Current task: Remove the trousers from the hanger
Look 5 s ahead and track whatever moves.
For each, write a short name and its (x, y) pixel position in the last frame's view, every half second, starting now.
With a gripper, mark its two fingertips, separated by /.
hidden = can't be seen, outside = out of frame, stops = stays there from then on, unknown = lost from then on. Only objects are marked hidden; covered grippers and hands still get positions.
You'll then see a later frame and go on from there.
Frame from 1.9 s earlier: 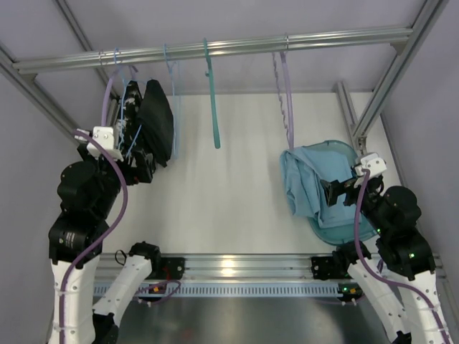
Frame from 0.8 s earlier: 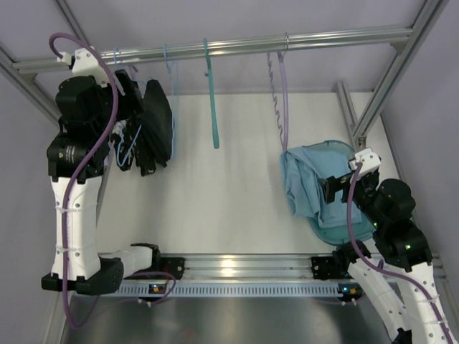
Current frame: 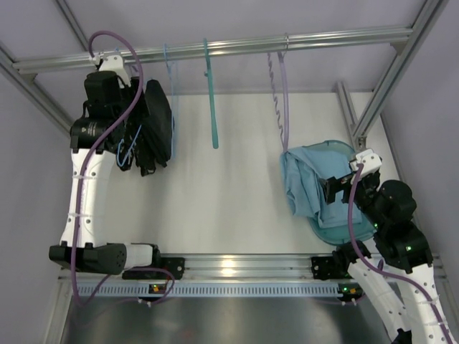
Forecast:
black trousers: (155, 123) (156, 123) (158, 122) (161, 106) (160, 125) (163, 154) (165, 176) (165, 173) (165, 172) (164, 169) (162, 165)
light blue wire hanger: (131, 111) (134, 110) (138, 110) (136, 106) (134, 124) (136, 150) (137, 170) stops
robot's left gripper: (122, 108)/(143, 107) (129, 98)/(141, 98) (134, 98)/(134, 98) (132, 91)/(132, 91) (131, 109)/(132, 109) (133, 150)/(133, 150) (136, 154)/(136, 154) stops
robot's right gripper: (320, 178)/(349, 166) (320, 178)/(349, 166) (320, 177)/(348, 165) (317, 175)/(345, 163) (310, 176)/(336, 160) (278, 183)/(292, 158) (204, 235)/(204, 203) (163, 204)/(171, 183) (154, 201)/(161, 184) (151, 194)/(158, 179) (155, 184)/(157, 179)

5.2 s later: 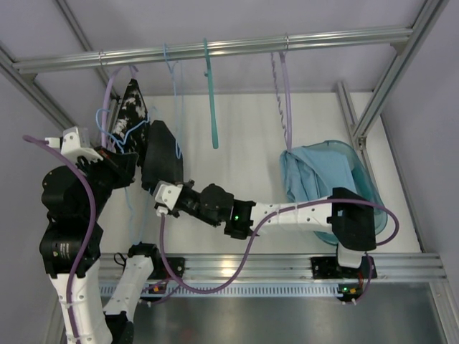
black trousers: (162, 163) (161, 182) (167, 167) (211, 213) (269, 224) (326, 194) (376, 187) (354, 190) (343, 186) stops
light blue wire hanger: (133, 169) (140, 169) (144, 182) (146, 185) (146, 184) (149, 183) (149, 177) (145, 169) (143, 154) (139, 126) (140, 112)
robot's left gripper: (135, 156)/(135, 156) (136, 161)/(136, 161) (141, 173)/(142, 173) (142, 177)/(142, 177) (143, 177)/(143, 177) (147, 175)/(147, 175) (146, 166)/(147, 166) (141, 162)/(141, 162) (139, 144)/(139, 144) (134, 115)/(134, 115) (138, 96)/(138, 96)
robot's right gripper: (155, 180)/(155, 180) (158, 167)/(158, 167) (171, 155)/(171, 155) (223, 185)/(223, 185) (278, 195)/(278, 195) (348, 171)/(348, 171) (419, 163)/(419, 163) (353, 160)/(353, 160) (308, 158)/(334, 149) (323, 151)/(355, 141) (327, 151)/(359, 141)

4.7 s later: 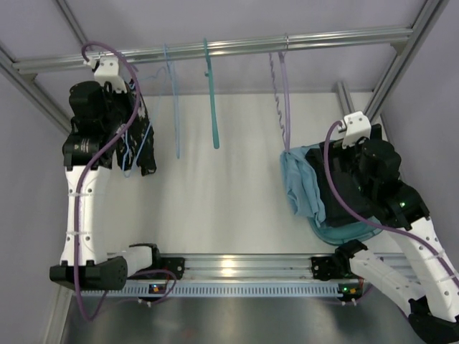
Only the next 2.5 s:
light blue wire hanger: (138, 116) (141, 108) (141, 108) (141, 108) (143, 107) (145, 106)
robot's left gripper: (135, 103)/(136, 103) (138, 91)/(138, 91) (141, 88)/(142, 89) (138, 93)/(149, 94) (115, 91)/(143, 94) (117, 134)/(149, 139)
robot's right gripper: (327, 149)/(360, 139) (327, 151)/(359, 141) (327, 151)/(359, 141) (326, 152)/(358, 142) (326, 154)/(358, 143) (325, 161)/(356, 149)

